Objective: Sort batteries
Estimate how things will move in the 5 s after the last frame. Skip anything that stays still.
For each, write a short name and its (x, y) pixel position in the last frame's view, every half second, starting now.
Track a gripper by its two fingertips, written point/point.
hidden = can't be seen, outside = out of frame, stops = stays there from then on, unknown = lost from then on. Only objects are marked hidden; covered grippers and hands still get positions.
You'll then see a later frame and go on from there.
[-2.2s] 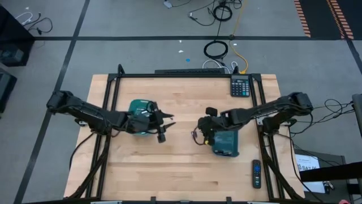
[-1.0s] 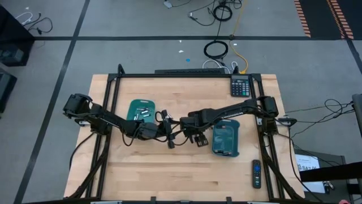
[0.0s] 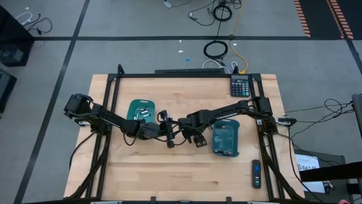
black battery: hidden hidden hidden hidden hidden (224, 147) (229, 145) (231, 145) stops
robot's left gripper: (183, 123)/(184, 130) (183, 123)/(184, 130) (183, 123)/(184, 130) (184, 122)/(186, 129) (184, 124)/(185, 130) (183, 124)/(185, 130) (183, 125)/(184, 131) (173, 130)/(174, 137) (163, 126)/(165, 132) (160, 124)/(162, 131) (160, 124)/(162, 131)
robot's right gripper: (196, 138)/(194, 129) (198, 137)/(196, 130) (198, 135)/(197, 130) (206, 127)/(205, 121) (220, 131)/(220, 124) (221, 129)/(221, 119) (206, 127)/(207, 119) (206, 128)/(207, 120) (208, 129)/(208, 122) (207, 129)/(206, 123) (206, 130)/(205, 125)

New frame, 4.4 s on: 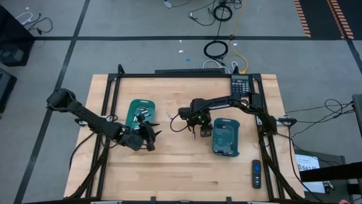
robot's right gripper: (208, 129)/(208, 123) (205, 131)/(204, 126) (207, 129)/(204, 123) (216, 131)/(212, 126) (209, 133)/(210, 127) (205, 131)/(208, 125) (206, 129)/(208, 126) (204, 123)/(204, 123) (227, 131)/(228, 130) (221, 130)/(224, 123) (213, 127)/(216, 123)

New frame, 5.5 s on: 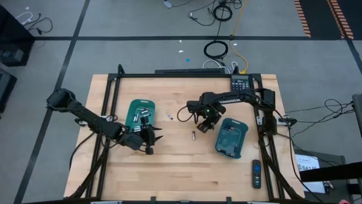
robot's left gripper: (162, 129)/(163, 136) (162, 129)/(163, 136) (162, 129)/(163, 136) (161, 129)/(162, 136) (161, 129)/(162, 136) (163, 128)/(164, 134) (166, 121)/(167, 127) (166, 126)/(167, 132) (165, 125)/(167, 131) (165, 125)/(166, 131) (164, 129)/(165, 136)
robot's right gripper: (211, 129)/(215, 125) (212, 129)/(215, 125) (209, 123)/(209, 123) (215, 121)/(215, 121) (231, 137)/(232, 137) (232, 137)/(235, 132) (195, 127)/(198, 122) (193, 135)/(196, 130) (192, 137)/(196, 132) (195, 137)/(196, 134) (182, 128)/(182, 127)

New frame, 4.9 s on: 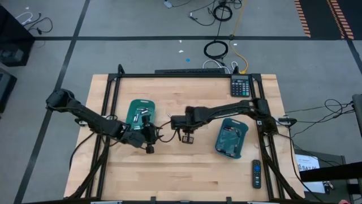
robot's left gripper: (163, 128)/(164, 135) (166, 130)/(166, 137) (168, 128)/(169, 135) (166, 129)/(166, 131) (139, 119)/(140, 121) (149, 113)/(153, 123) (168, 115)/(168, 123) (170, 111)/(169, 119) (170, 113)/(169, 118) (166, 113)/(166, 113) (144, 113)/(144, 115)
robot's right gripper: (187, 129)/(187, 128) (174, 129)/(174, 128) (170, 131)/(170, 130) (172, 134)/(172, 126) (183, 131)/(184, 121) (187, 121)/(190, 110) (198, 129)/(202, 120) (202, 135)/(206, 126) stops

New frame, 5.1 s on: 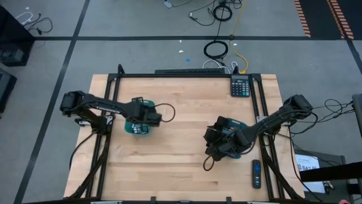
robot's left gripper: (142, 112)/(142, 114) (147, 113)/(148, 116) (150, 116)/(151, 120) (150, 120)/(151, 124) (149, 119)/(151, 122) (146, 118)/(147, 121) stops
robot's right gripper: (203, 135)/(207, 127) (203, 129)/(208, 121) (202, 104)/(204, 100) (213, 98)/(213, 98) (223, 98)/(223, 98) stops

